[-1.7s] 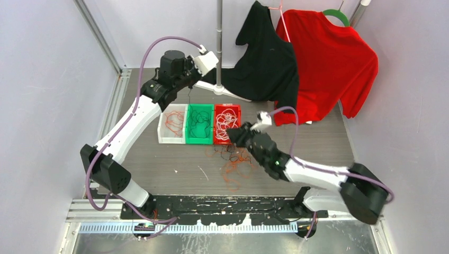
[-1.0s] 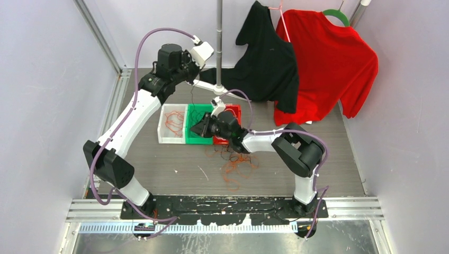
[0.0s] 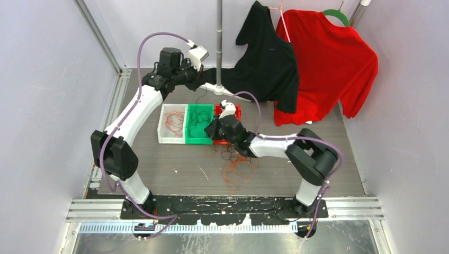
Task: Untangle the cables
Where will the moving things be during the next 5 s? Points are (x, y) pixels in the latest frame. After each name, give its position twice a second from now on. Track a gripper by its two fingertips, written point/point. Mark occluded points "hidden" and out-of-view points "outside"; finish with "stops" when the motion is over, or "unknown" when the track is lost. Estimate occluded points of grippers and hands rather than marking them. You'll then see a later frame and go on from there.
long black cable: (229, 152) (229, 152) (229, 152) (229, 152) (229, 152) (229, 152) (229, 152) (228, 152) (225, 152) (212, 159) (200, 165)
long orange cable: (236, 166) (236, 166) (236, 166) (236, 166) (236, 166) (236, 166) (236, 166) (236, 166) (235, 166) (230, 168) (224, 171)
robot's left gripper: (205, 81)/(206, 82) (204, 108)/(205, 108) (203, 113)/(203, 113) (205, 120)/(206, 120) (199, 105)/(207, 114) (189, 105)/(200, 121) (185, 123)/(193, 139) (187, 124)/(195, 140) (188, 127)/(195, 143) (202, 138)/(202, 156) (204, 148)/(204, 152)
robot's right gripper: (205, 130)/(206, 130) (219, 126)/(221, 126) (234, 125)/(235, 125) (240, 128)/(241, 128) (244, 130)/(248, 130) (237, 146)/(246, 146) (236, 149)/(242, 148) (238, 148)/(241, 147) (234, 142)/(234, 142) (214, 152)/(214, 152) (208, 153)/(208, 153)

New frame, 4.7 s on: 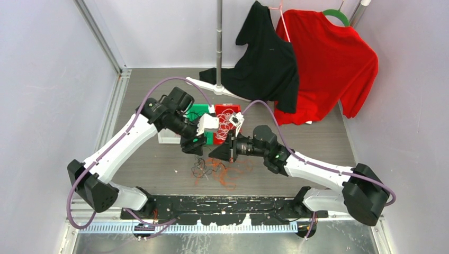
long black cable: (202, 166) (199, 164) (196, 161) (196, 155) (202, 131) (193, 97) (168, 61) (137, 55) (120, 63) (88, 86) (91, 119)
long orange cable: (224, 171) (223, 171) (222, 172) (221, 173) (221, 175) (223, 170) (226, 166) (222, 164) (220, 161) (241, 154) (229, 158)
robot's left gripper: (204, 142)/(203, 154) (204, 146)/(204, 147) (206, 145)/(206, 145) (205, 141)/(205, 142) (201, 114)/(201, 114) (174, 60)/(175, 61) (132, 8)/(133, 9) outside outside outside outside
robot's right gripper: (209, 154)/(209, 154) (206, 149)/(208, 147) (204, 145)/(208, 142) (211, 148)/(216, 145) (212, 152)/(217, 150) (215, 160)/(222, 157) (217, 165)/(225, 161) (219, 167)/(228, 163) (226, 165)/(226, 165) (253, 157)/(253, 157) (272, 157)/(272, 158)

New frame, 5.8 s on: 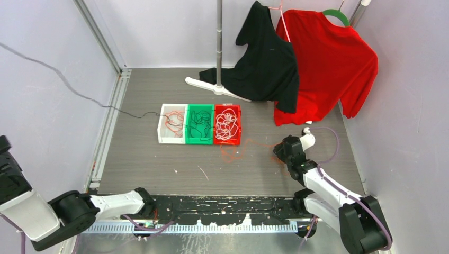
long black cable: (86, 97) (175, 44) (150, 56) (138, 59) (138, 61) (134, 56) (104, 53) (71, 62) (169, 54) (195, 65) (202, 69)
long orange cable: (254, 151) (235, 157) (242, 155) (248, 152) (248, 152) (250, 152) (256, 153) (257, 154) (254, 156) (248, 160) (248, 161)
robot's left gripper: outside (160, 5)/(161, 6) outside outside outside outside outside outside (170, 43)/(171, 44) (183, 40)/(184, 41) (187, 31)/(188, 32)
robot's right gripper: (276, 147)/(281, 151) (259, 139)/(268, 141) (219, 162)/(226, 156) (200, 162)/(207, 156) (206, 161)/(213, 155) (205, 161)/(205, 161) (223, 162)/(223, 162) (230, 164)/(231, 163) (211, 151)/(218, 146) (216, 120)/(221, 118) (207, 122)/(211, 121)

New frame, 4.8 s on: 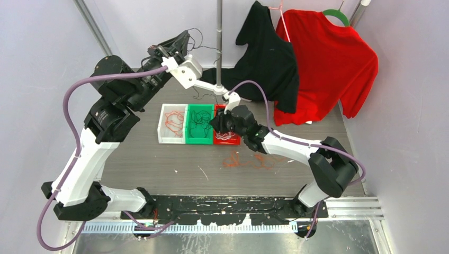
long black cable: (203, 62) (197, 85) (196, 97) (192, 112) (187, 116) (192, 119) (198, 120) (201, 121) stops
robot's left gripper: (189, 32)/(189, 33) (185, 34)/(185, 35) (188, 37)/(188, 38) (183, 59)/(184, 60) (164, 56)/(164, 57) (177, 71)/(178, 72) (193, 96)/(194, 97) (212, 98)/(212, 98) (201, 108)/(201, 109) (212, 118)/(212, 119) (208, 119)/(208, 119)
robot's right gripper: (210, 122)/(215, 121) (204, 126)/(210, 124) (206, 130)/(213, 127) (227, 122)/(234, 121) (235, 126)/(241, 126) (237, 125)/(242, 125) (241, 126)/(247, 126) (246, 127)/(251, 127) (249, 130)/(254, 130) stops

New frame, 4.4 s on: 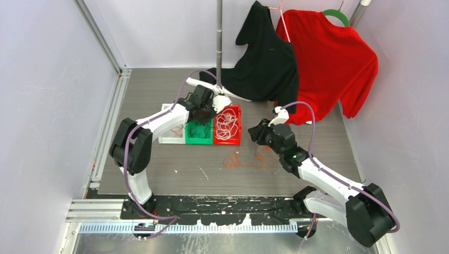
robot's left gripper: (209, 119)/(209, 119) (209, 118)/(209, 118) (207, 104)/(214, 115) (195, 103)/(201, 117) (180, 108)/(186, 117) (186, 114)/(191, 119) (189, 117)/(191, 118) (197, 119)/(198, 119) (205, 119)/(205, 120) (202, 117)/(208, 125) (197, 103)/(209, 119)
robot's right gripper: (249, 129)/(254, 130) (250, 132)/(255, 133) (250, 134)/(254, 134) (249, 134)/(254, 134) (249, 135)/(252, 135) (249, 134)/(252, 135) (249, 134)/(252, 134) (249, 133)/(252, 134) (250, 136)/(252, 136) (254, 138)/(264, 140) (253, 153)/(265, 153)

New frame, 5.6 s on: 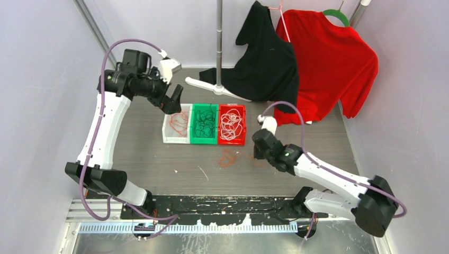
long orange cable: (243, 159) (224, 126) (202, 107) (180, 97) (174, 108) (176, 123) (177, 126) stops
robot's left gripper: (166, 97)/(182, 110) (147, 99)/(165, 108) (130, 101)/(150, 104) (122, 103)/(142, 103) (122, 103)/(141, 103) (122, 103)/(140, 103) (122, 103)/(140, 103) (125, 106)/(142, 105) (126, 107)/(143, 107) (128, 111)/(145, 111) (140, 125)/(155, 124)
robot's right gripper: (256, 149)/(256, 149) (239, 102)/(239, 102) (201, 84)/(201, 84) (177, 79)/(177, 79) (168, 88)/(168, 88) (173, 114)/(173, 114) (178, 129)/(178, 129) (177, 125)/(177, 125) (175, 125)/(178, 122) (167, 116)/(182, 105) (235, 117)/(256, 113)

